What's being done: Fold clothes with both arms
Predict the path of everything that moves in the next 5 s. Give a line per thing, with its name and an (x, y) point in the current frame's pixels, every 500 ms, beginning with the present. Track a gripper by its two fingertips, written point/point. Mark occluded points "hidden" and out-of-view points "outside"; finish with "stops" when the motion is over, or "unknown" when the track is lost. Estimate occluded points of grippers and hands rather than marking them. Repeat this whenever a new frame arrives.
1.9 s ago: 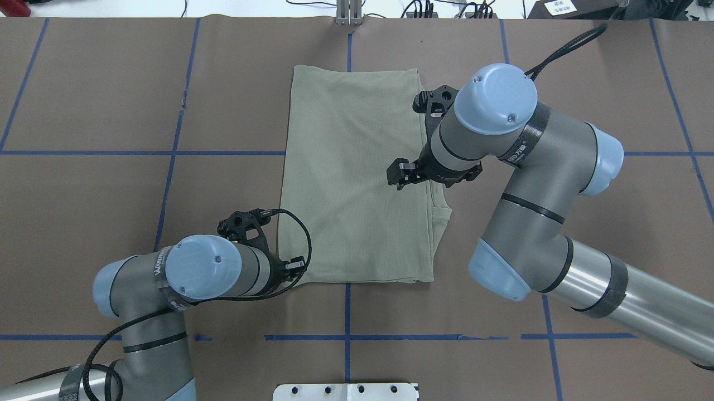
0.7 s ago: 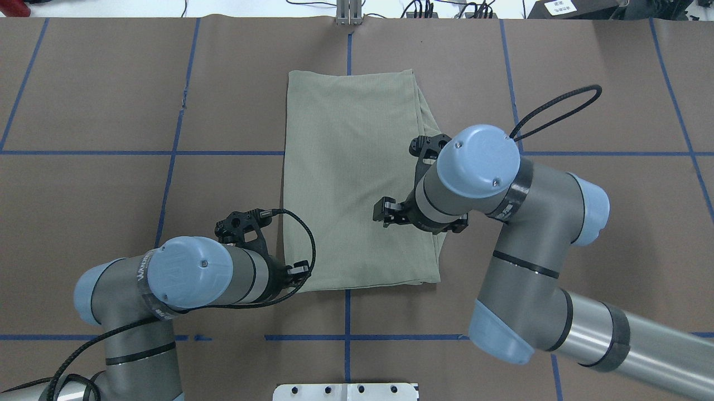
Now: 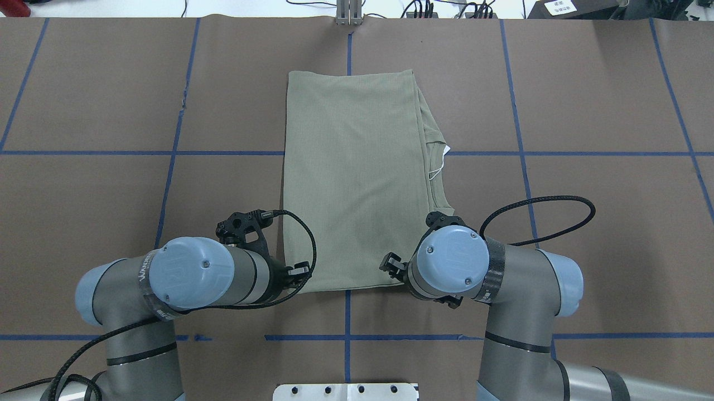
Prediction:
robot's right gripper: (395, 275)/(434, 295) (398, 275)/(436, 296) (395, 274)/(433, 294) (389, 272)/(428, 292) (385, 267)/(423, 287) (390, 266)/(427, 286) (392, 269)/(429, 289) (397, 274)/(423, 288) (405, 275)/(407, 276) (399, 269)/(401, 270) (397, 275)/(400, 276)

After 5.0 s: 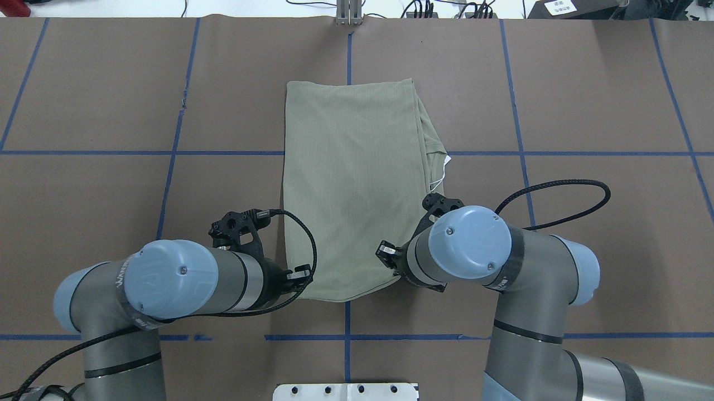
olive green shirt: (358, 192) (352, 242) (350, 255) (351, 246) (354, 223) (353, 216) (350, 211) (351, 203) stops
robot's left gripper: (298, 285)/(299, 285) (291, 329)/(292, 329) (284, 345)/(285, 345) (289, 261)/(290, 261) (294, 211)/(295, 211) (296, 192)/(296, 192) (295, 164)/(296, 163) (258, 125)/(281, 116) (235, 118)/(274, 104) (170, 103)/(211, 94) (32, 70)/(83, 76)
robot's right gripper: (397, 273)/(399, 274) (389, 320)/(391, 321) (388, 323)/(391, 324) (393, 256)/(395, 257) (380, 204)/(382, 206) (381, 185)/(383, 186) (381, 165)/(383, 166) (375, 130)/(394, 144) (373, 106)/(405, 130) (421, 92)/(457, 111) (538, 80)/(581, 86)

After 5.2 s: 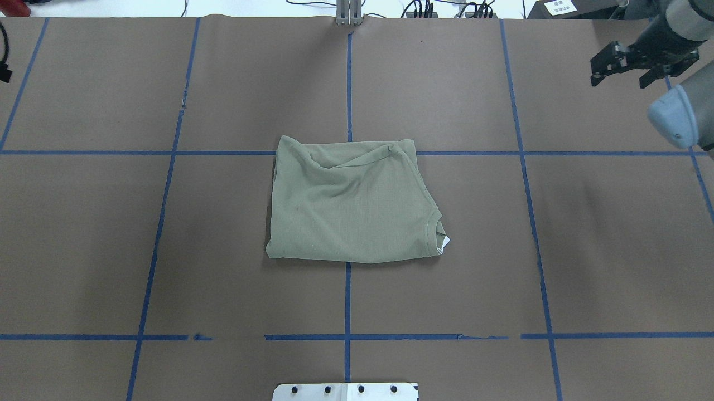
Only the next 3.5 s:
robot's left gripper: outside/(4, 77) outside outside outside stops
robot's right gripper: (596, 84)/(641, 85) (700, 113)/outside outside outside outside outside stops

